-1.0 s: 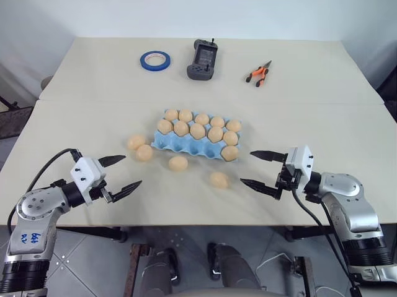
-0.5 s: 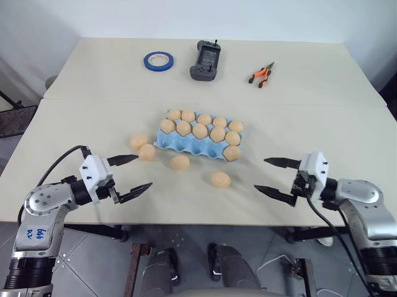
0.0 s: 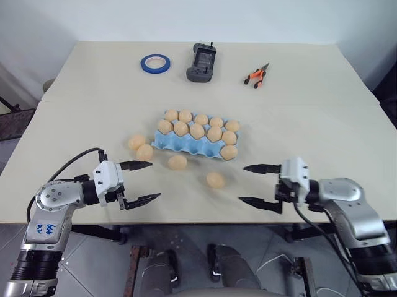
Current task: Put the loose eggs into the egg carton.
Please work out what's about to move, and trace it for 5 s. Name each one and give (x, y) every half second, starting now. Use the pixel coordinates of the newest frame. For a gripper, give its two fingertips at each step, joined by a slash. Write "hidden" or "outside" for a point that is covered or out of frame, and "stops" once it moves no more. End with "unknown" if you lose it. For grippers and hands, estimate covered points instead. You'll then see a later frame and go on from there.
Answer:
brown egg: (215, 180) (218, 180) (216, 166) (212, 147) (215, 147) (219, 147) (221, 147) (222, 146) stops
brown egg: (177, 162) (177, 163) (177, 163) (176, 163) (181, 163) (184, 163) (188, 154) (192, 143) (202, 135) (202, 139) (203, 142)
brown egg: (145, 152) (144, 153) (144, 153) (143, 153) (148, 152) (151, 152) hidden hidden (153, 148) stops
brown egg: (137, 142) (136, 143) (137, 143) (136, 143) (140, 142) (145, 141) (146, 140) (148, 139) (151, 138) (150, 139) (148, 140)
left gripper: (153, 164)/(161, 194) (153, 168)/(161, 199) (151, 170)/(160, 198) (148, 170)/(159, 197) (136, 167)/(150, 192) (141, 158)/(156, 182) (166, 146)/(179, 166) (183, 135)/(194, 151) (201, 128)/(212, 140) (168, 137)/(183, 152) (135, 147)/(154, 163)
right gripper: (243, 168)/(238, 197) (218, 169)/(212, 194) (214, 154)/(206, 174) (211, 131)/(200, 153) (259, 152)/(249, 179) (264, 166)/(254, 194) (262, 163)/(251, 191) (259, 161)/(247, 190) (257, 160)/(244, 187) (256, 156)/(244, 185) (256, 153)/(245, 183)

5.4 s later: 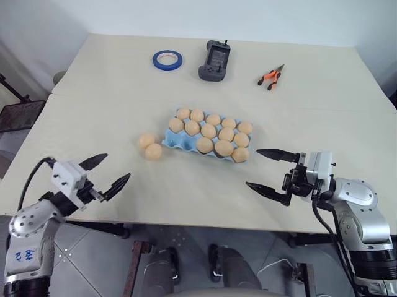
brown egg: (153, 152) (157, 152) (160, 153) (169, 149) (186, 142) (186, 141) stops
brown egg: (146, 140) (145, 136) (144, 129) (144, 125) (145, 122) (141, 125) (146, 123) (144, 122) (144, 123) (153, 126) (172, 134)
left gripper: (108, 154)/(131, 173) (137, 146)/(156, 160) (159, 143)/(174, 152) (169, 135)/(182, 148) (182, 122)/(197, 140) (144, 133)/(161, 154) (114, 129)/(137, 145) (122, 112)/(145, 124) (141, 110)/(158, 117) (154, 115)/(167, 124) (173, 116)/(187, 134)
right gripper: (256, 150)/(246, 182) (254, 151)/(243, 182) (252, 151)/(240, 181) (252, 152)/(239, 181) (253, 152)/(238, 181) (252, 149)/(238, 178) (255, 149)/(241, 179) (246, 147)/(232, 176) (242, 145)/(227, 172) stops

